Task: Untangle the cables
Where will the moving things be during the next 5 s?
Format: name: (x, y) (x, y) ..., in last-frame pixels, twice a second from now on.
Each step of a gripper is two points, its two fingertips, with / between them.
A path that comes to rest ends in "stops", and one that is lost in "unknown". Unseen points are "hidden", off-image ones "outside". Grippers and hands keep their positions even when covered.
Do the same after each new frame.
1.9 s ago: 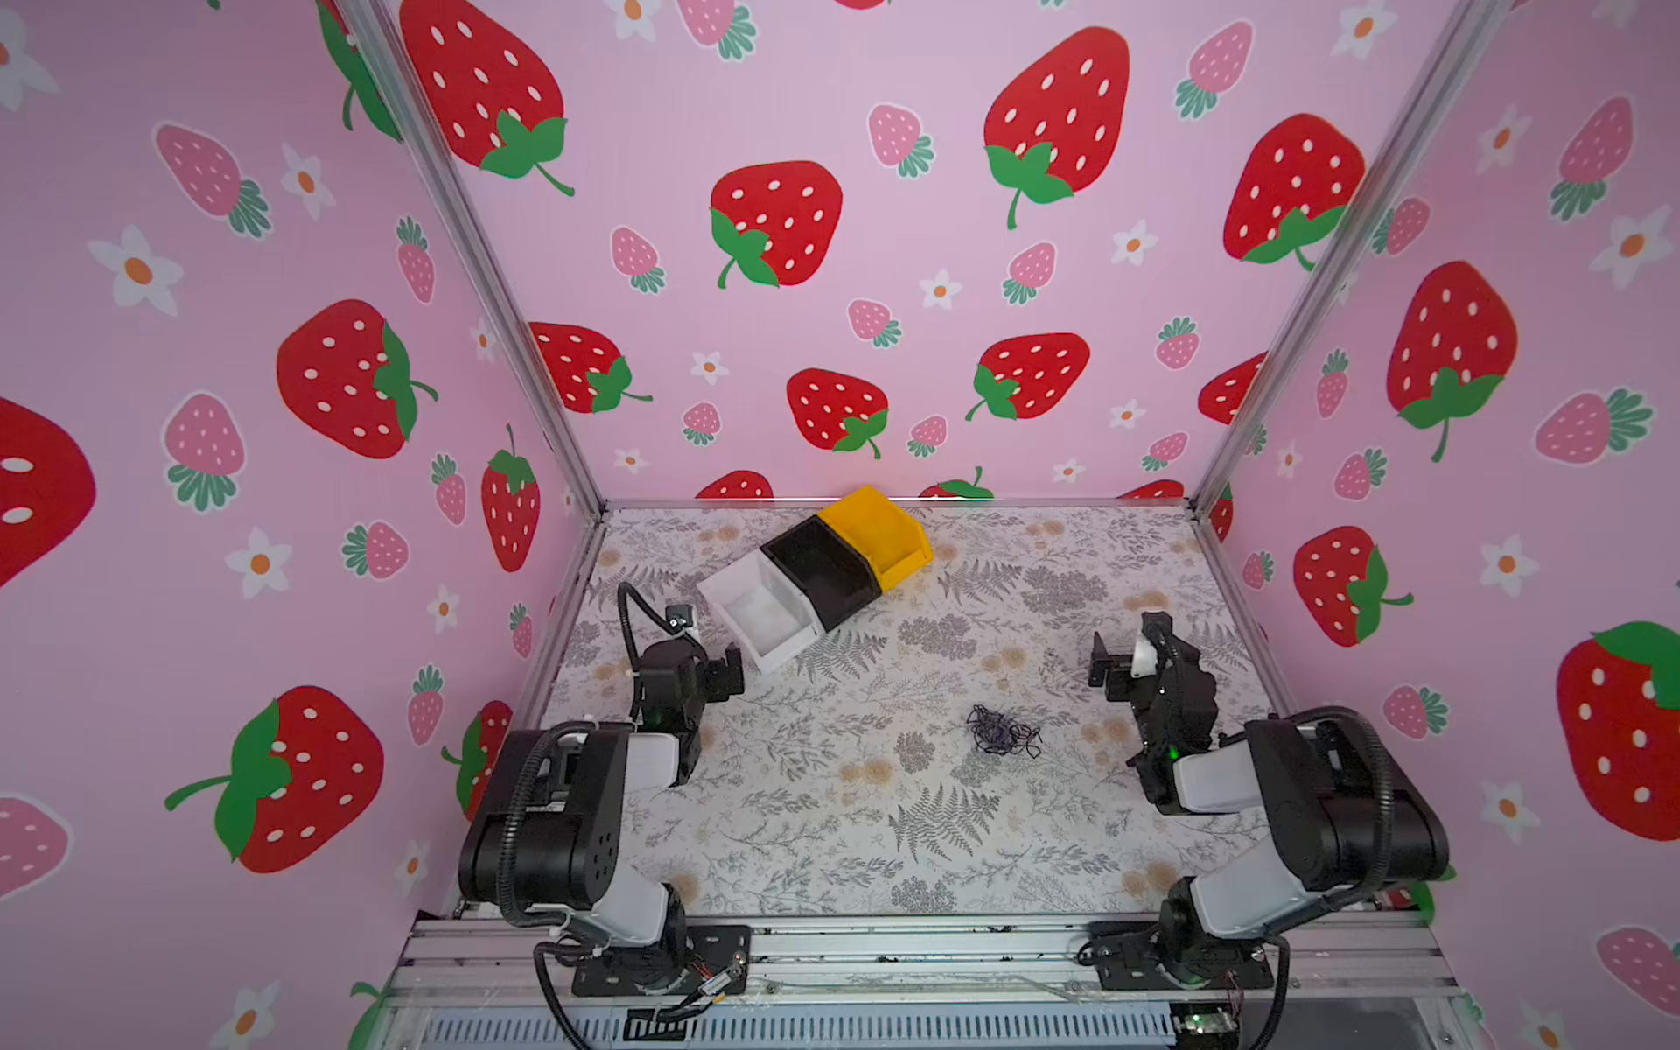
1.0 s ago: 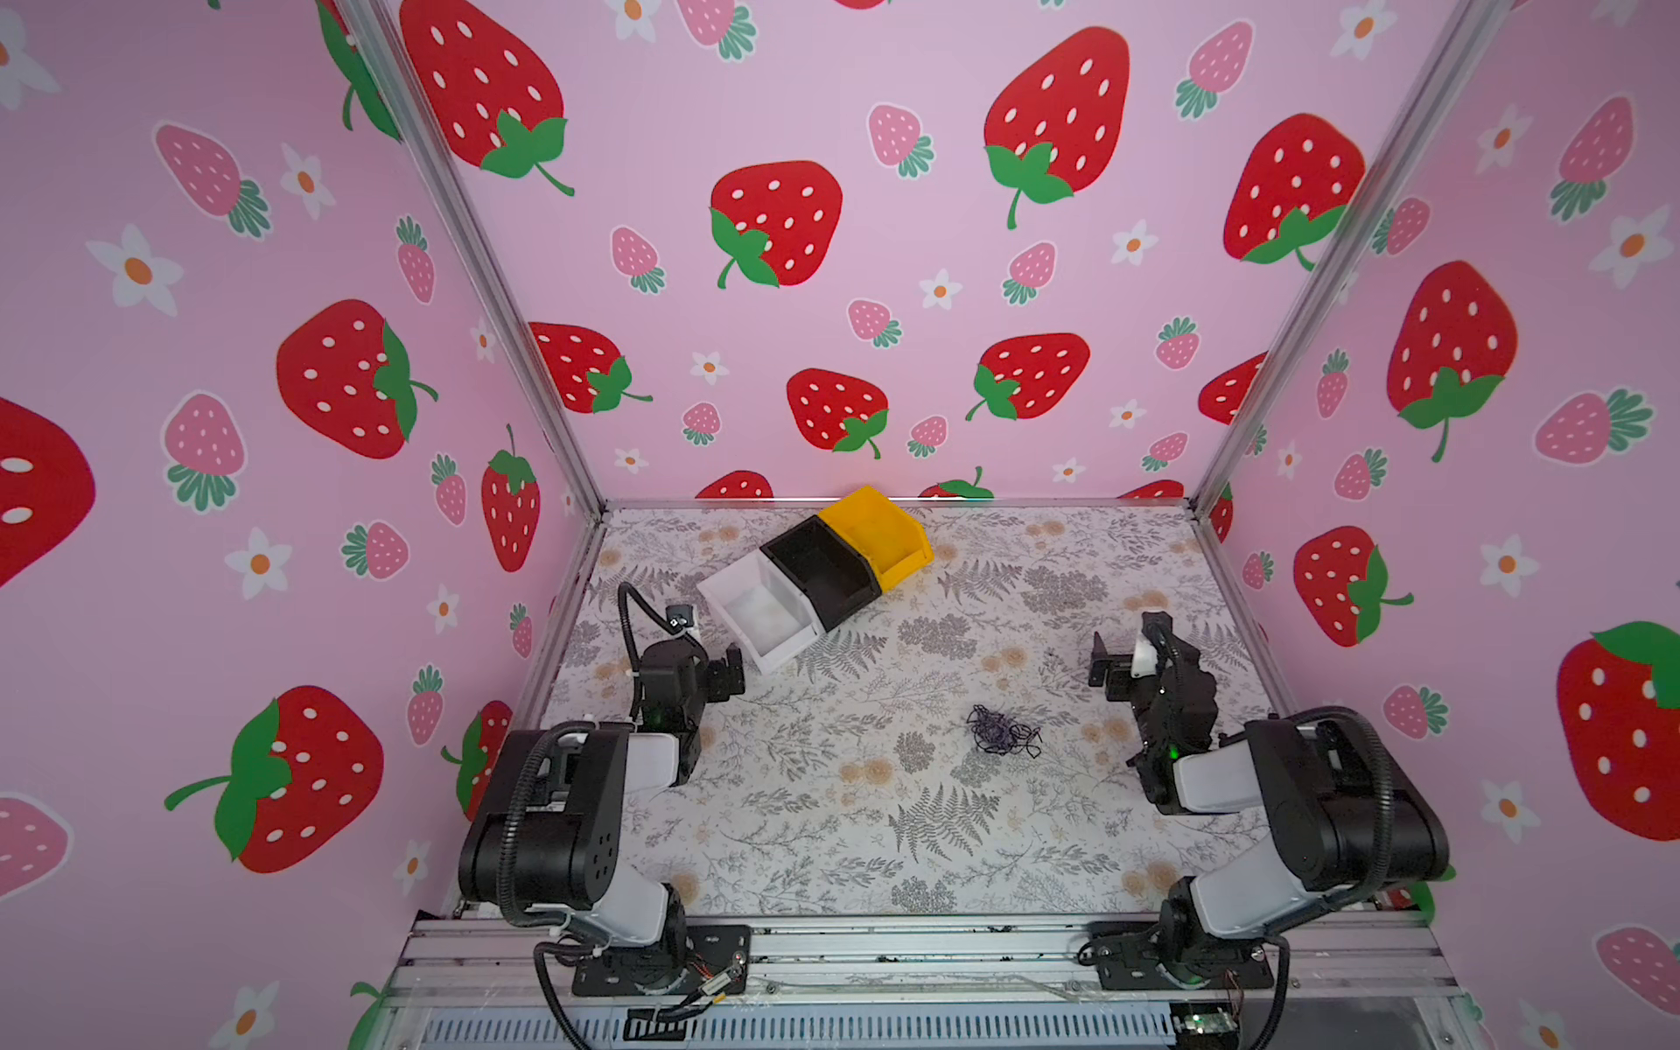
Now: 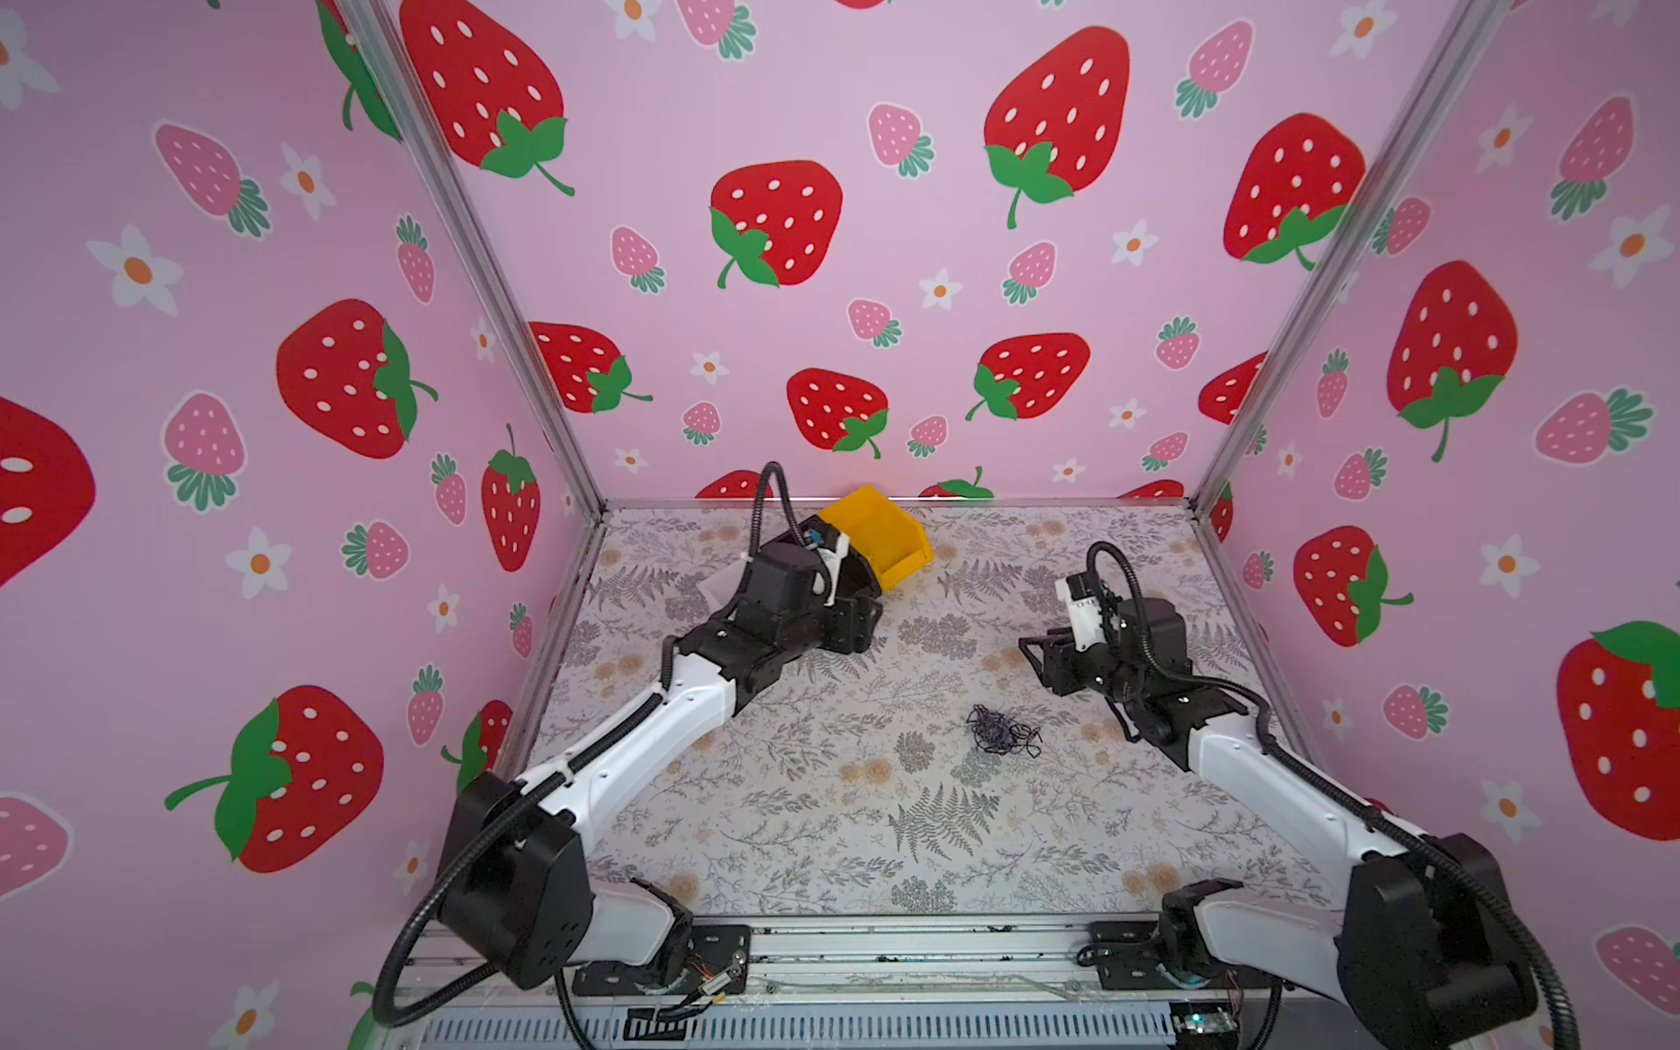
black cable: (998, 730) (998, 730) (998, 730) (998, 730) (998, 730) (993, 727) (982, 711) (974, 709) (966, 694) (954, 684) (950, 689)
robot's left gripper: (835, 602)/(879, 609) (942, 683)/(970, 694) (954, 719)/(983, 730) (962, 728)/(993, 739) (971, 731)/(995, 737) (975, 717)/(976, 718) (963, 695)/(963, 695) (953, 692)/(954, 693) (936, 668)/(937, 668) (898, 660)/(898, 660) (896, 671)/(897, 671)
robot's right gripper: (1021, 640)/(1047, 633) (1011, 690)/(1031, 689) (1007, 715)/(1020, 716) (1016, 701)/(1036, 702) (1012, 716)/(1032, 716) (1017, 707)/(1035, 707) (1006, 717)/(1028, 713) (998, 713)/(1023, 707) (1002, 715)/(1012, 713) (1021, 703)/(1028, 702) (1037, 703)/(1044, 702)

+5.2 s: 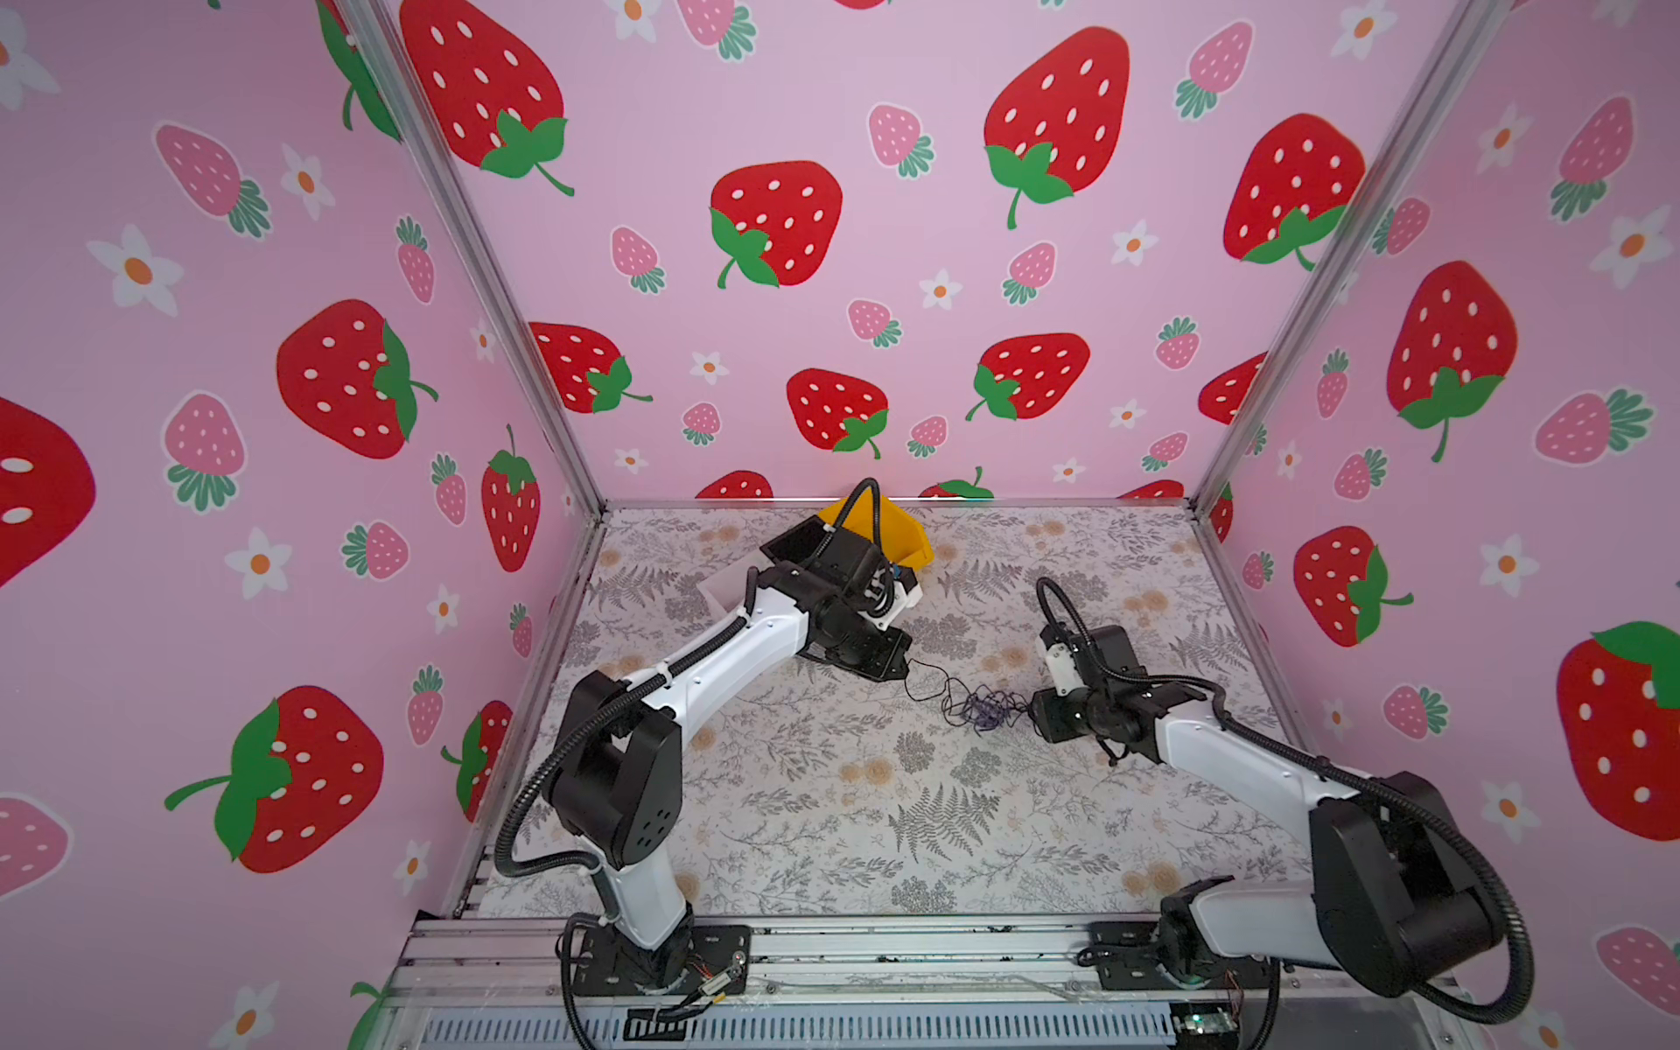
black cable: (950, 693) (963, 701) (958, 690) (953, 680) (926, 662) (916, 664) (916, 669) (906, 675) (860, 672) (794, 668) (855, 668)
thin blue cable: (990, 711) (984, 711) (990, 713) (995, 714) (1017, 704) (1042, 698) (1061, 701) (1072, 703) stops
black and blue cable tangle: (1003, 711) (1000, 711) (1007, 714) (1013, 717) (1033, 710) (1058, 706) (1079, 708) stops
robot's left gripper: (906, 675)/(906, 675) (928, 687)/(929, 687) (923, 676)/(923, 676) (912, 655)/(912, 656) (866, 637)/(866, 637) (850, 640)/(850, 640) (840, 642)/(841, 642) (803, 646)/(804, 646) (798, 646)/(799, 646) (779, 635)/(780, 635) (828, 648)/(828, 648)
robot's right gripper: (1028, 706)/(1050, 702) (986, 687)/(1015, 678) (982, 711)/(1003, 704) (997, 703)/(1002, 702) (1023, 692)/(1028, 691) (1051, 689)/(1057, 689) (1073, 692)/(1082, 692) (1087, 698)/(1099, 699) (1093, 701)/(1108, 702) (1097, 697)/(1114, 699) (1084, 654)/(1120, 655)

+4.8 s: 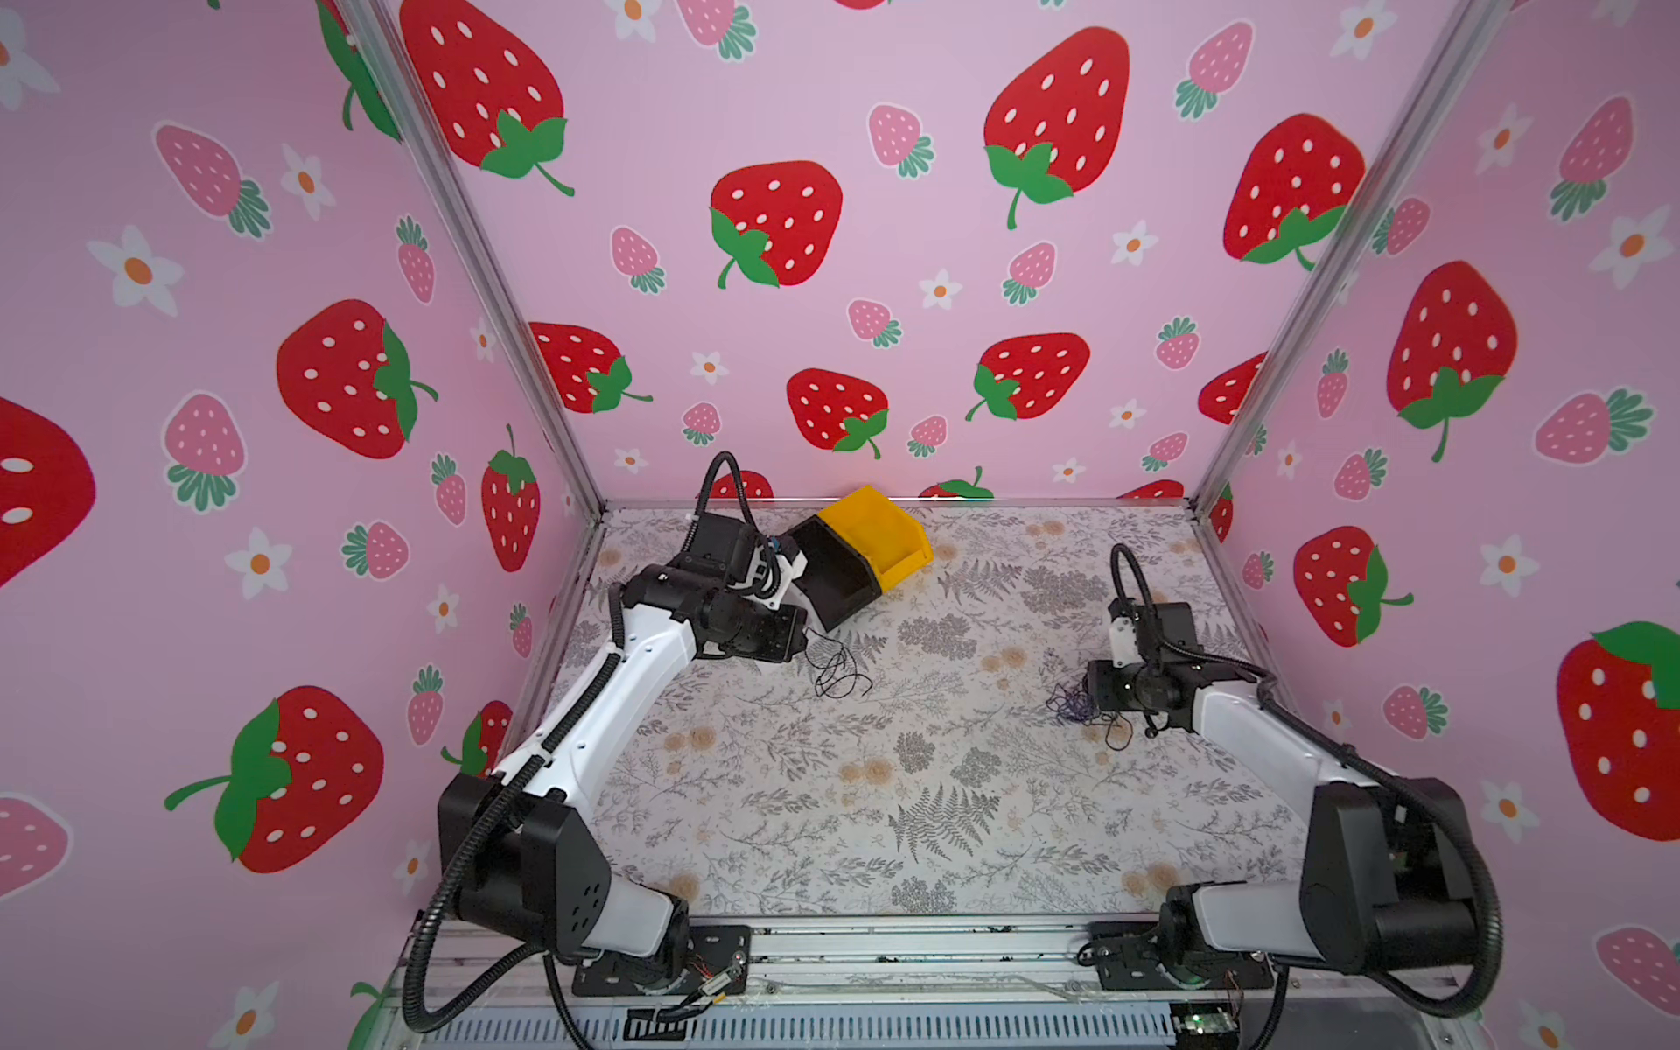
black cable: (835, 669) (895, 664) (937, 630) (962, 632) (949, 628) (928, 620) (912, 619) (907, 630) (915, 644) (884, 623) (864, 626)
robot's left gripper: (804, 645)/(805, 645) (868, 635)/(869, 635) (915, 598)/(916, 598) (939, 602)/(940, 603) (923, 596)/(923, 596) (851, 594)/(852, 594) (836, 628)/(837, 628) (842, 651)/(872, 658) (821, 657)/(872, 671) (830, 627)/(879, 653) (844, 621)/(885, 636)
robot's right gripper: (1085, 678)/(1115, 680) (1038, 636)/(1072, 627) (965, 696)/(988, 671) (965, 682)/(987, 661) (979, 664)/(980, 663) (1022, 633)/(1022, 632) (1047, 588)/(1047, 588) (979, 593)/(979, 593) (945, 563)/(946, 563) (907, 541)/(908, 541) (888, 536)/(888, 536)

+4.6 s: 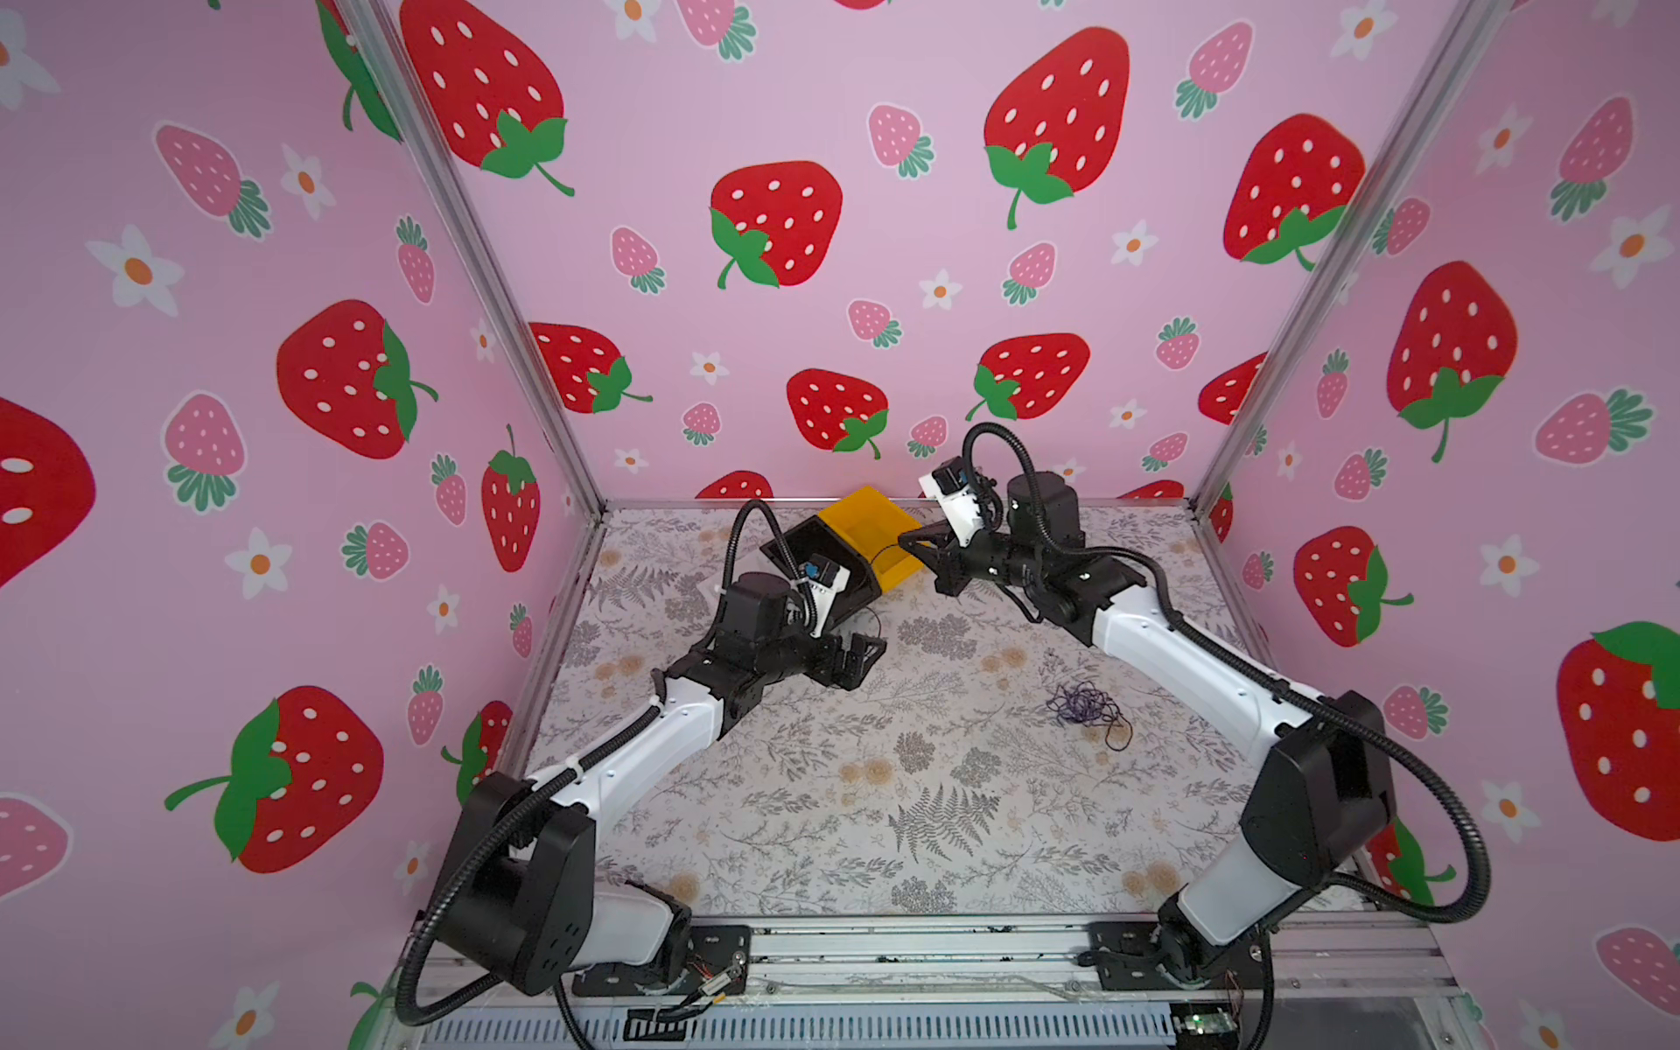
black cable: (872, 614) (861, 630) (847, 641) (816, 626) (780, 599) (771, 604) (762, 609) stops
robot's left gripper: (833, 622)/(882, 646) (851, 620)/(890, 634) (869, 617)/(885, 623) (834, 584)/(835, 584) (791, 538)/(792, 538) (788, 528)/(789, 528) (782, 548)/(782, 548) (765, 584)/(765, 584) (740, 592)/(759, 591) (723, 569)/(752, 567) (746, 553)/(782, 547)
robot's right gripper: (897, 541)/(898, 541) (885, 531)/(885, 530) (882, 532)/(882, 532) (871, 541)/(893, 522) (888, 574)/(920, 549) (895, 594)/(936, 560) (911, 609)/(953, 575) (914, 615)/(957, 582) (911, 623)/(954, 591) (913, 624)/(956, 593) (966, 612)/(1019, 595)

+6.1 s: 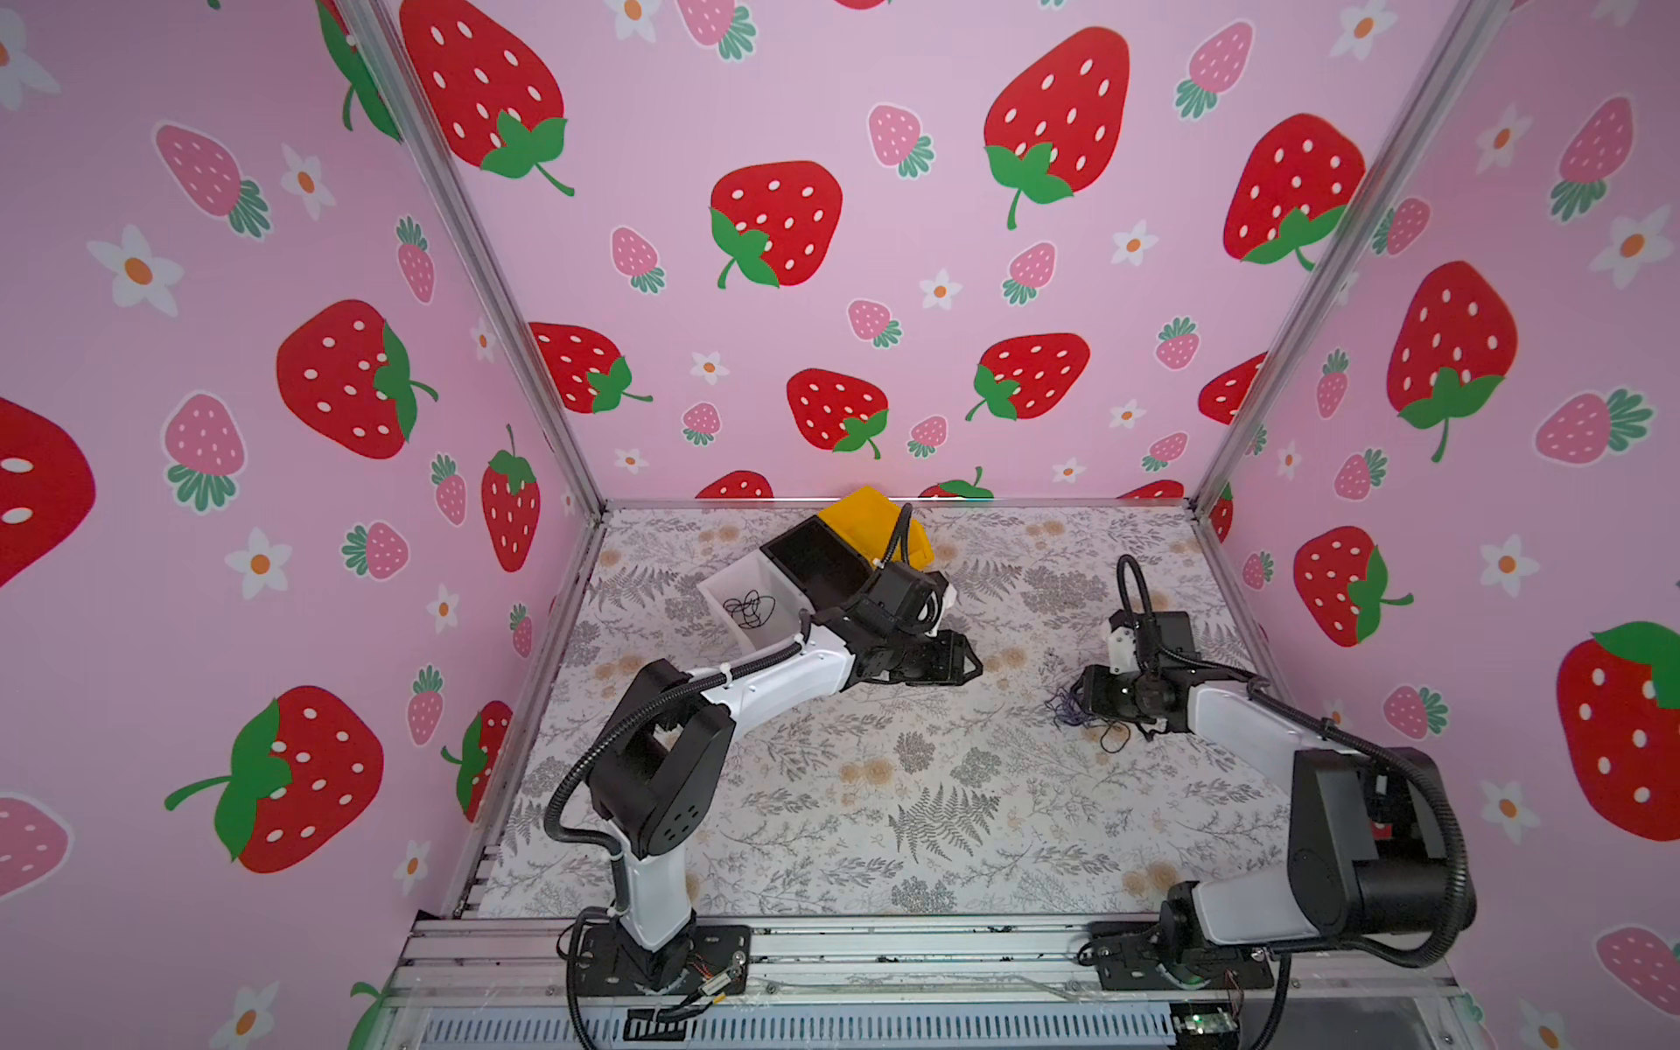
thin blue cable: (1076, 706) (1059, 712) (1051, 714) (1050, 714) (1037, 713) (1012, 702) (988, 686) (962, 677) (930, 668) (911, 665) (871, 660)
black and blue cable tangle: (1089, 711) (1076, 710) (1068, 709) (1064, 709) (1058, 706) (1045, 699) (1036, 694) (1036, 697) (1032, 696) (1035, 693) (1059, 695)
robot's left gripper: (955, 670)/(982, 670) (967, 683)/(992, 683) (1010, 699)/(1040, 704) (1007, 721)/(1037, 723) (1003, 716)/(1010, 716) (966, 683)/(966, 683) (920, 674)/(920, 674) (869, 661)/(869, 661) (820, 635)/(820, 635) (801, 635)/(802, 634) (785, 633)/(786, 633)
robot's right gripper: (1071, 686)/(1093, 692) (1057, 675)/(1058, 675) (1050, 674)/(1051, 674) (1047, 668)/(1048, 668) (1046, 665)/(1047, 666) (1066, 649)/(1066, 650) (1083, 650)/(1083, 650) (1101, 655)/(1101, 655) (1111, 665)/(1112, 665) (1137, 671)/(1138, 671) (1148, 677)/(1148, 677)

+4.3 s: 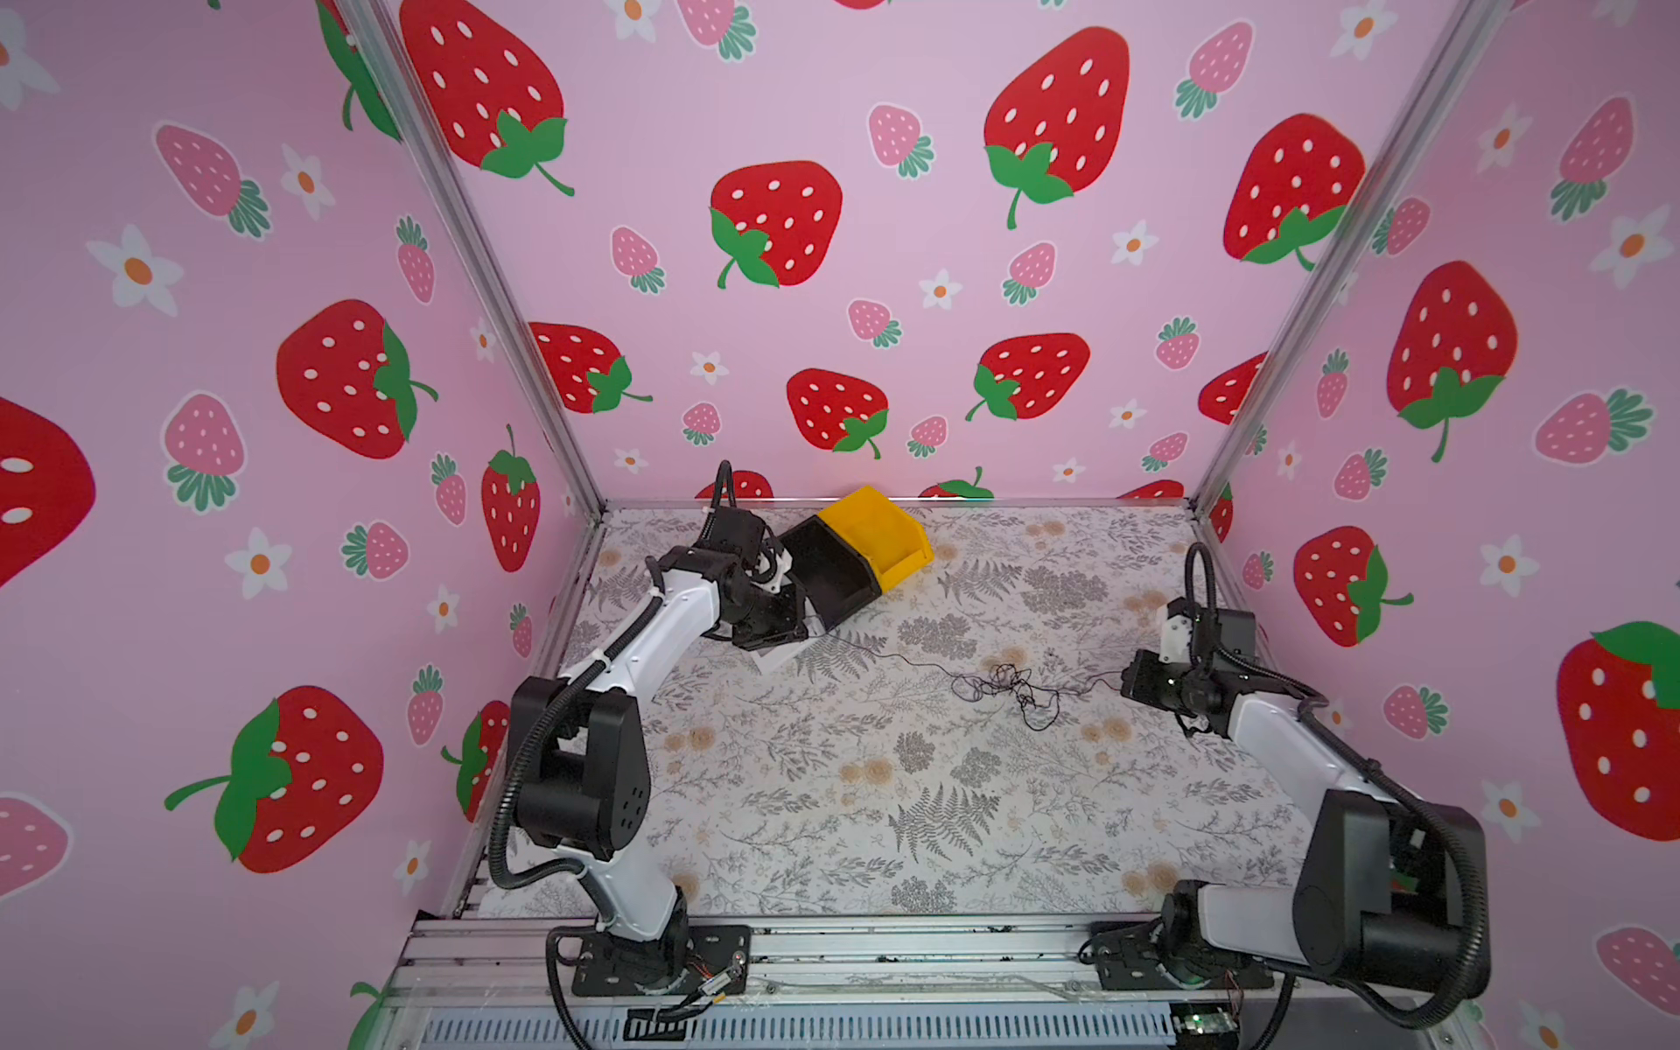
thin blue cable: (916, 667) (903, 661) (824, 657) (845, 654) (892, 638) (940, 617) (955, 617) (961, 617) (949, 600) (922, 560) (913, 543)
black and blue cable tangle: (1032, 693) (1040, 693) (1089, 698) (1090, 696) (1089, 699) (1089, 701) hidden hidden hidden hidden (1089, 701)
robot's left gripper: (805, 635)/(806, 635) (797, 635)/(798, 635) (783, 631)/(784, 630) (819, 633)/(819, 633) (869, 601)/(870, 601) (908, 574)/(909, 574) (929, 566)/(930, 566) (933, 566)/(934, 566) (901, 542)/(902, 542) (859, 467)/(860, 467) (871, 448)/(871, 447)
robot's right gripper: (1127, 670)/(1128, 670) (1141, 676)/(1142, 676) (1148, 677)/(1148, 677) (1121, 662)/(1144, 671) (1044, 631)/(1081, 626) (977, 665)/(1004, 654) (961, 668)/(981, 658) (951, 661)/(961, 656) (958, 657)/(959, 657) (976, 679)/(976, 679) (967, 653)/(978, 651)

